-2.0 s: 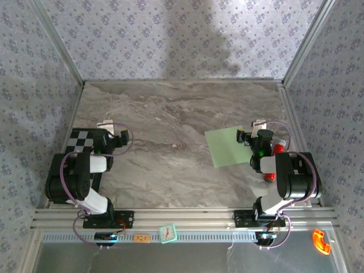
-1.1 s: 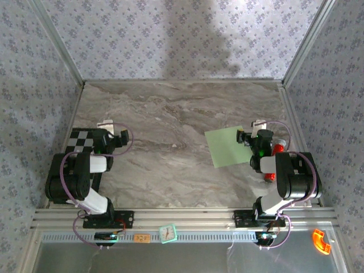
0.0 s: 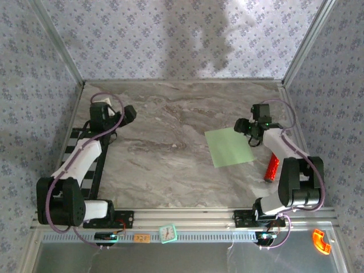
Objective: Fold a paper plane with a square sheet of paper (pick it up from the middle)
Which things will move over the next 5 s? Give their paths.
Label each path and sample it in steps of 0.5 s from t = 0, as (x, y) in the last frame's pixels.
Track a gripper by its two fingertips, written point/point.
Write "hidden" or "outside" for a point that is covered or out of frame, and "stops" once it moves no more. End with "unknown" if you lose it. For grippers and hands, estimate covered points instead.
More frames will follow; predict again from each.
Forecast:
light green paper sheet: (229, 146) (229, 146) (210, 138) (201, 134) (199, 134) (196, 133) (188, 134) (186, 134) (186, 134) (184, 136) (178, 143)
robot's left gripper: (115, 118)/(131, 110) (141, 126)/(157, 119) (147, 128)/(162, 120) (150, 129)/(165, 121) (154, 129)/(168, 121) (157, 131)/(171, 123) (159, 132)/(173, 124) (170, 128)/(187, 123) (182, 135)/(199, 134) (176, 139)/(193, 141) (168, 147)/(185, 150)
robot's right gripper: (239, 127)/(249, 131) (222, 144)/(231, 147) (204, 135)/(212, 140) (201, 127)/(208, 133) (210, 133)/(218, 138) (206, 137)/(215, 141) (195, 138)/(203, 144) (215, 127)/(229, 138) (232, 129)/(246, 139) (231, 131)/(245, 141) (231, 132)/(244, 141)

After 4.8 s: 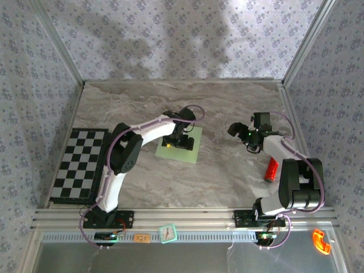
light green paper sheet: (179, 142) (177, 144) (177, 144) (177, 144) (175, 144) (186, 137) (187, 144) stops
robot's left gripper: (170, 146)/(187, 149) (171, 138)/(189, 142) (171, 139)/(188, 144) (171, 141)/(186, 144) (172, 140)/(182, 142) (183, 133)/(187, 132) (181, 142)/(185, 141) (178, 144)/(182, 143) (178, 144)/(183, 143) (171, 146)/(180, 145) (170, 146)/(179, 146)
robot's right gripper: (231, 131)/(245, 141) (231, 132)/(245, 142) (231, 132)/(245, 142) (231, 133)/(245, 143) (231, 133)/(245, 143) (225, 128)/(238, 137) (207, 134)/(216, 139) (194, 141)/(195, 141) (190, 146)/(190, 146) (190, 146)/(191, 146) (193, 142)/(195, 143)

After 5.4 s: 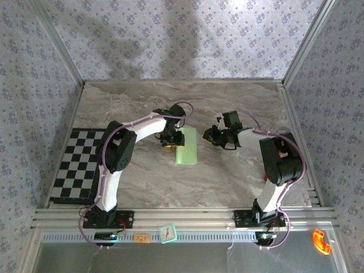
robot's left gripper: (170, 146)/(180, 146) (170, 147)/(181, 146) (170, 147)/(181, 146) (170, 147)/(181, 146) (170, 147)/(181, 146) (170, 146)/(181, 145) (166, 133)/(176, 130) (181, 136)/(182, 135) (185, 141)/(185, 140) (188, 145)/(188, 145) (185, 148)/(185, 148)
robot's right gripper: (203, 137)/(205, 139) (203, 138)/(205, 139) (203, 138)/(205, 140) (198, 141)/(200, 142) (190, 143)/(191, 144) (192, 145)/(193, 146) stops

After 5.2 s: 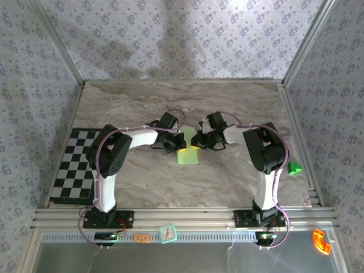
robot's left gripper: (184, 148)/(185, 148) (176, 149)/(176, 149) (180, 144)/(180, 144) (179, 142)/(179, 142) (171, 138)/(171, 138) (181, 137)/(182, 136) (178, 135)/(178, 135) (174, 129)/(175, 129) (179, 133)/(180, 133) (172, 127)/(172, 127) (179, 135)/(179, 135)

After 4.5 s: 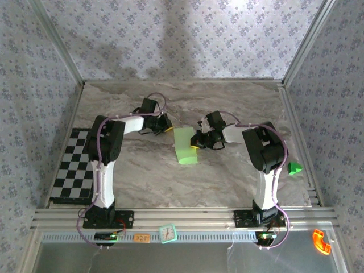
robot's left gripper: (171, 127)/(172, 127) (179, 136)/(180, 135) (182, 147)/(182, 147) (182, 148)/(182, 148) (175, 151)/(175, 151) (182, 153)/(182, 153) (174, 156)/(174, 156) (181, 155)/(181, 154) (171, 160)/(171, 160) (161, 153)/(162, 152) (160, 143)/(164, 140)
robot's right gripper: (192, 148)/(192, 148) (192, 146)/(192, 146) (192, 146)/(193, 147) (192, 147)/(193, 147) (193, 147)/(193, 147) (193, 147)/(193, 147) (193, 147)/(193, 147) (193, 147)/(193, 147) (193, 146)/(193, 146) (185, 143)/(185, 144) (189, 140)/(191, 141)

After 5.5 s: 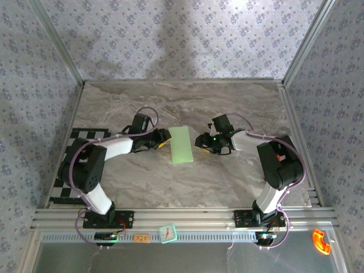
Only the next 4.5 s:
robot's left gripper: (165, 142)/(171, 137) (172, 138)/(175, 135) (172, 143)/(174, 140) (171, 143)/(174, 141) (171, 143)/(174, 141) (171, 143)/(174, 141) (171, 143)/(174, 141) (171, 143)/(174, 141) (171, 143)/(174, 141) (173, 137)/(176, 134)
robot's right gripper: (196, 145)/(203, 148) (194, 150)/(199, 152) (191, 152)/(196, 154) (190, 154)/(195, 157) (188, 155)/(192, 157) (188, 154)/(191, 157) (188, 154)/(191, 156) (190, 155)/(192, 156) (190, 154)/(191, 155) (192, 157)/(192, 157)

